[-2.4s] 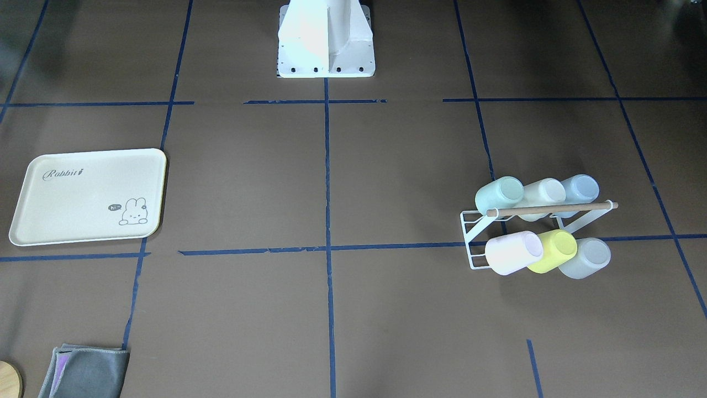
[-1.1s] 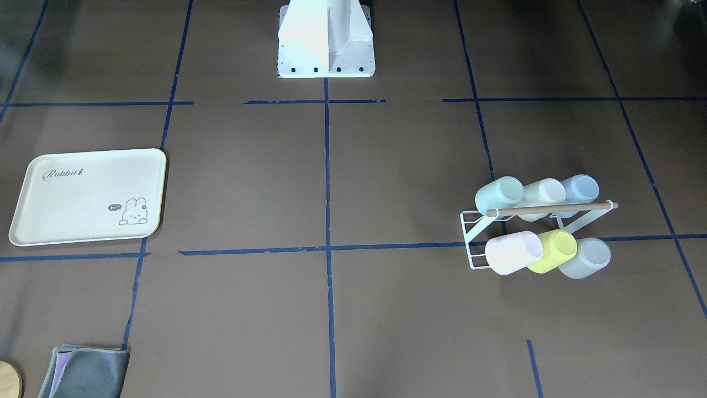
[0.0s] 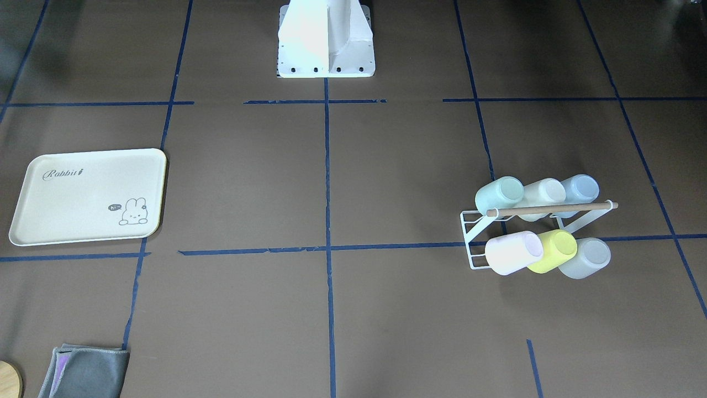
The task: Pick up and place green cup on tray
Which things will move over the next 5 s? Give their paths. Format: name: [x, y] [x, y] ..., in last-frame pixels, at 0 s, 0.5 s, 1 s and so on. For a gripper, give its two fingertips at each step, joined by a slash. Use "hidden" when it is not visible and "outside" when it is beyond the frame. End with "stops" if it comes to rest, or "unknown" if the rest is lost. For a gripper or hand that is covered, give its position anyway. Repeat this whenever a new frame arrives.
robot's right gripper: outside outside outside [15, 186]/outside [34, 188]/outside [40, 189]/[5, 192] [43, 189]/[11, 192] [43, 190]/[11, 193] stops

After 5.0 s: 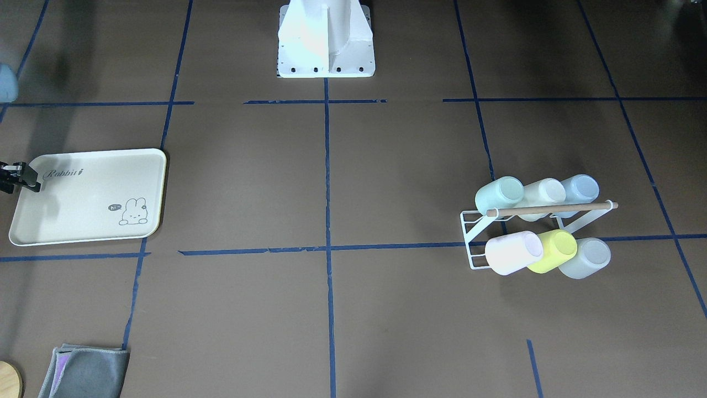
cream rabbit tray: [91, 196] [91, 196] [91, 196] [91, 196] [91, 196] [99, 194] [114, 192] [169, 189] [231, 187] [293, 185] [313, 182]
robot's right gripper: [41, 190]/[17, 192] [39, 191]/[19, 193] [39, 193]/[19, 194] [39, 193]/[21, 194] [31, 192]/[27, 192] [30, 192]/[28, 192] [43, 185]/[42, 185] [70, 185]/[69, 185] [135, 183]/[134, 183] [231, 172]/[230, 172] [262, 161]/[260, 161]

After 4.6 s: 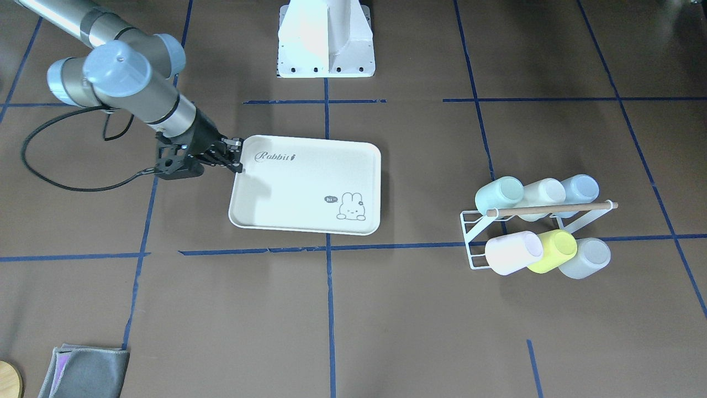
cream rabbit tray: [306, 185] [315, 182] [324, 179] stops
robot's left gripper: outside outside outside outside outside outside/[663, 113] [686, 104]/[628, 89] [634, 104]/[588, 88] [563, 111]/[547, 96] [507, 128]/[514, 112] [476, 149]/[501, 128]
robot's right gripper: [242, 169]/[241, 169] [264, 159]/[263, 160] [266, 159]/[259, 160] [266, 162]/[233, 167] [214, 179]/[178, 180] [134, 186]/[96, 186] [66, 186]/[21, 188] [9, 181]/outside outside stops

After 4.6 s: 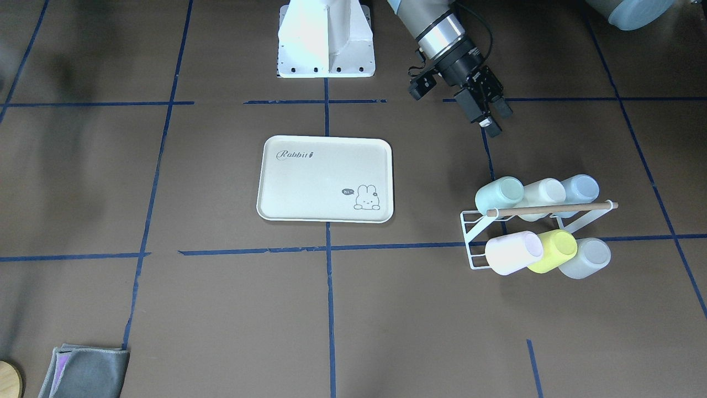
pale green cup: [499, 196] [499, 196] [499, 196] [500, 196] [500, 196] [502, 196] [504, 196] [505, 196] [505, 195] [507, 194] [513, 187]
robot's left gripper: [499, 134]/[509, 117] [473, 155]/[499, 134] [469, 173]/[497, 152] [470, 188]/[497, 167] [485, 195]/[512, 172] [491, 203]/[517, 180] [491, 207]/[517, 185] [494, 210]/[520, 187] [498, 210]/[522, 190] [502, 208]/[521, 192] [501, 204]/[521, 187]

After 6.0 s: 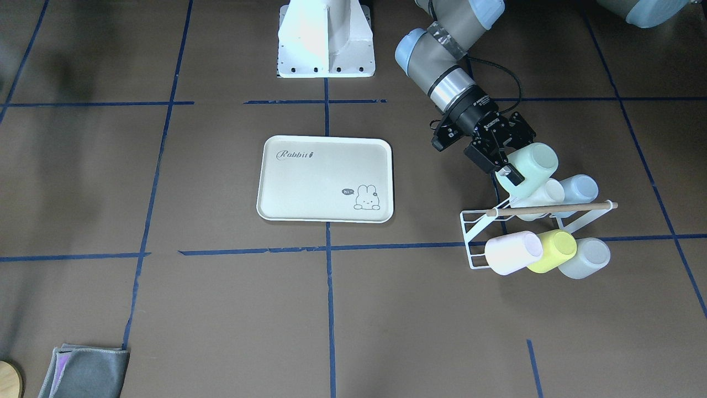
pale green cup: [527, 170] [514, 144] [500, 119] [454, 133] [408, 148] [361, 162] [341, 162] [326, 167] [324, 173] stops
robot's left gripper: [523, 182]/[542, 165] [533, 145]/[547, 135] [507, 125]/[498, 122] [461, 136]/[439, 133] [411, 164]/[385, 158] [375, 176]/[348, 165] [350, 173]/[326, 157] [335, 181]/[314, 163] [330, 189]/[310, 169] stops

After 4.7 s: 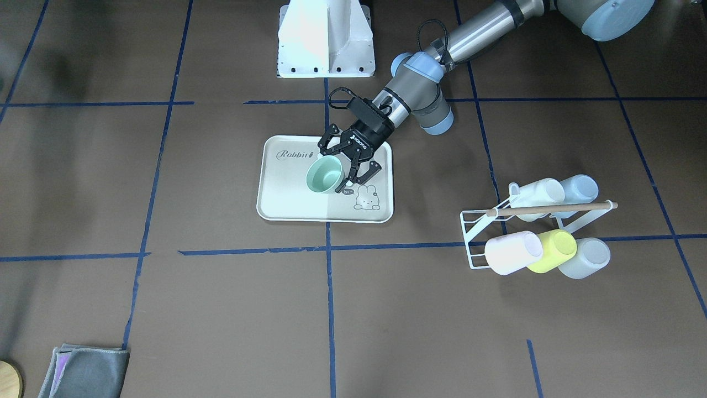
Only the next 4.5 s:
robot's left gripper: [333, 191]/[313, 172] [334, 192]/[314, 172] [337, 191]/[311, 167] [335, 187]/[307, 160] [323, 172]/[292, 145] [351, 179]/[313, 152] [465, 187]/[411, 163] [650, 187]/[590, 168] outside outside

